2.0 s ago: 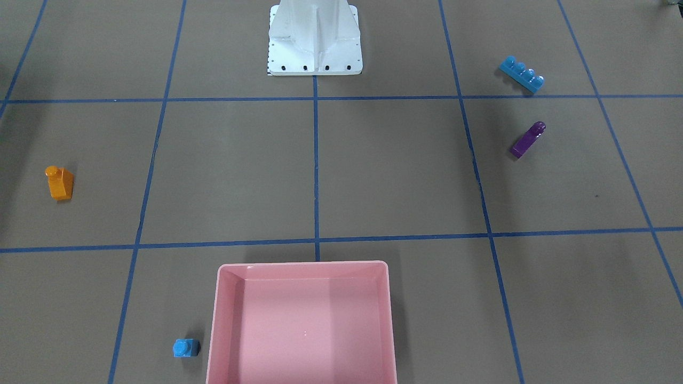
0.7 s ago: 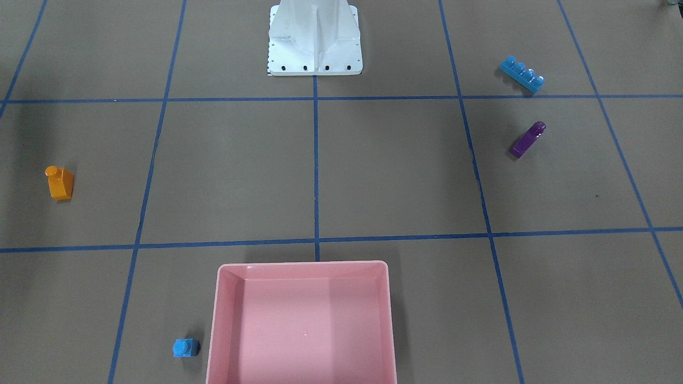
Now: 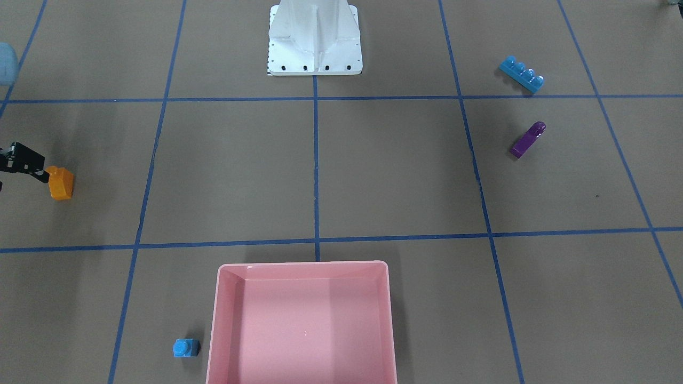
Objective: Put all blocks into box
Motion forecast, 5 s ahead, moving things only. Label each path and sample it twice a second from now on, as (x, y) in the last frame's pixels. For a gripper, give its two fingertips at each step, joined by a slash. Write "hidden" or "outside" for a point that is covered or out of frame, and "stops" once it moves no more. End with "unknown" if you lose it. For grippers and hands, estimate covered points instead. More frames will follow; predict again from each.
orange block: (60, 183) (60, 183) (60, 183) (53, 181) (34, 175) (25, 184) (17, 193) (16, 203) (31, 213) (45, 223) (118, 259)
purple block: (528, 140) (528, 140) (528, 140) (528, 140) (528, 140) (528, 140) (528, 140) (528, 140) (528, 140) (528, 140) (515, 130)
robot's left gripper: outside outside outside outside (678, 166)/(634, 151) (604, 152)/(568, 132) (568, 141)/(536, 122) (559, 142)/(528, 124) (548, 140)/(518, 123) (541, 142)/(514, 129) (521, 133)/(509, 129)
robot's right gripper: (47, 180)/(4, 188) (70, 174)/(28, 182) (77, 176)/(37, 184) (72, 179)/(52, 182) (51, 170)/(35, 173) (13, 169)/outside (19, 185)/(2, 190) (32, 194)/(14, 199) (43, 203)/(24, 209) (69, 216)/(50, 222) (131, 249)/(111, 255)

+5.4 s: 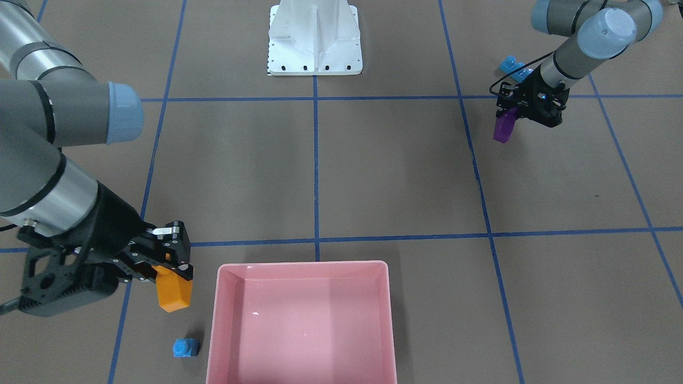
orange block: (172, 286) (245, 307) (268, 318) (282, 327) stops
purple block: (506, 124) (518, 126) (498, 161) (471, 202) (420, 251) (363, 302) (331, 330) (324, 333) (319, 336) (318, 339) (317, 342)
robot's left gripper: (509, 121)/(497, 116) (519, 119)/(508, 114) (505, 142)/(492, 136) (476, 188)/(461, 184) (421, 263)/(402, 261) (355, 302)/(336, 301) (332, 315)/(312, 315) (325, 319)/(305, 318) (324, 319)/(305, 318) (329, 320)/(305, 320) (342, 317)/(291, 316)
robot's right gripper: (193, 275)/(173, 281) (265, 294)/(247, 302) (278, 310)/(234, 326) (238, 318)/(184, 329) (143, 336)/(85, 343) (135, 356)/(79, 367) (166, 347)/(116, 362) (174, 343)/(127, 360) (185, 341)/(139, 359) (199, 341)/(153, 359) (201, 342)/(156, 359)

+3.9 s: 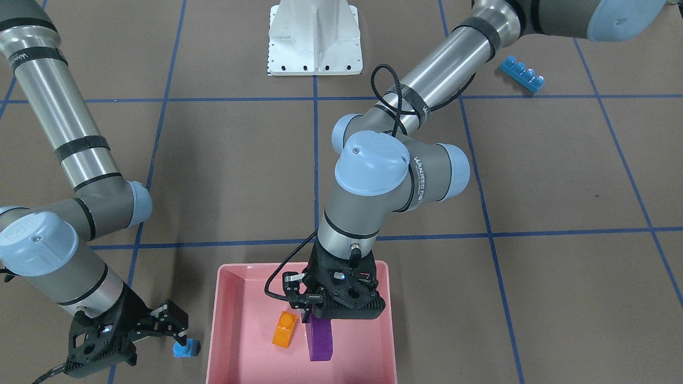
small blue block: (186, 348) (186, 348) (186, 348) (186, 348) (186, 348) (186, 348) (189, 344) (193, 340) (199, 337) (222, 337) (245, 336)
robot's left gripper: (324, 319)/(304, 318) (327, 320)/(307, 319) (343, 317)/(292, 316) (338, 316)/(287, 315) (344, 303)/(292, 300) (451, 242)/(404, 239) (493, 200)/(449, 194) (532, 154)/(492, 147) (569, 127)/(530, 116) (560, 103)/(524, 90) (567, 79)/(531, 71)
robot's right gripper: (184, 341)/(138, 359) (196, 340)/(151, 359) (202, 341)/(157, 359) (202, 347)/(161, 362) (196, 354)/(176, 361) (195, 355)/(178, 362) (191, 365)/(173, 373) (188, 362)/(167, 370) (231, 340)/(211, 347) (270, 324)/(245, 333) (280, 317)/(226, 333)

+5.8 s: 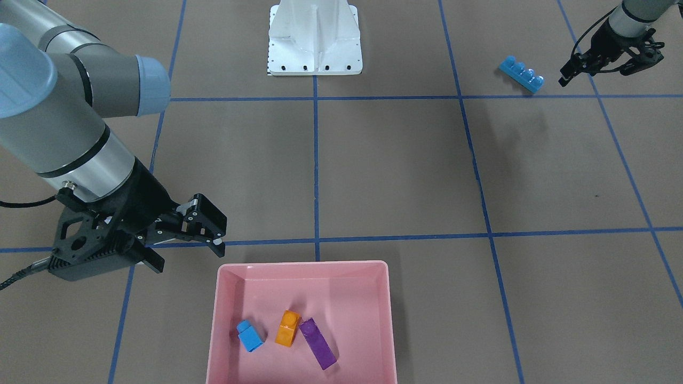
long blue block: (522, 75) (522, 75) (522, 75) (522, 75) (522, 75) (522, 75) (522, 75) (521, 71) (508, 72) (482, 80) (449, 105)
robot's left gripper: (588, 75)/(561, 85) (558, 71)/(536, 83) (541, 65)/(518, 78) (528, 60)/(504, 72) (524, 61)/(500, 73) (524, 63)/(500, 75) (523, 66)/(506, 74) (517, 67)/(508, 71) (511, 55)/(502, 59) (478, 70)/(470, 72) (441, 103)/(432, 103)
robot's right gripper: (222, 253)/(167, 268) (218, 247)/(162, 262) (214, 247)/(157, 262) (201, 243)/(145, 259) (149, 221)/(94, 238) (106, 207)/(51, 225) (94, 205)/(39, 224) (62, 199)/(6, 218) (25, 189)/outside outside outside

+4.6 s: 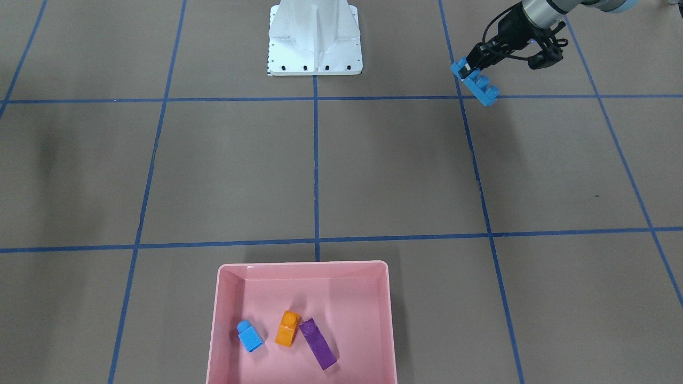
long blue block: (475, 82) (439, 113) (424, 123) (414, 128) (413, 132) (412, 133) (411, 134) (411, 133) (412, 132) (381, 168) (345, 209)
robot's left gripper: (467, 77)/(459, 78) (431, 110)/(422, 110) (413, 119)/(403, 118) (406, 122)/(396, 121) (406, 127)/(396, 126) (403, 130)/(394, 129) (403, 128)/(393, 127) (405, 128)/(395, 127) (404, 127)/(394, 126) (390, 140)/(380, 139) (353, 178)/(341, 178)

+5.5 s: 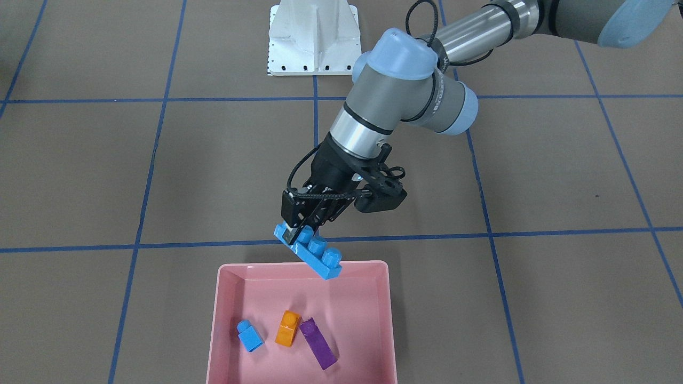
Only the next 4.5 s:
orange block: (287, 329) (287, 328) (289, 320) (291, 314) stops
long blue block: (308, 251) (291, 295) (291, 338) (290, 378) stops
green block: hidden hidden hidden hidden hidden hidden (19, 245) (111, 268) (212, 294) (283, 311)
robot's left gripper: (303, 239)/(288, 241) (286, 279)/(270, 284) (300, 299)/(274, 310) (321, 297)/(280, 319) (345, 302)/(304, 331) (416, 322)/(380, 359) (557, 277)/(522, 300) (614, 222)/(577, 237) (634, 213)/(594, 226) (639, 210)/(598, 222)
robot's right gripper: outside outside outside outside outside outside (21, 235)/outside (208, 291)/(184, 297) (281, 314)/(261, 320) (300, 303)/(264, 311)

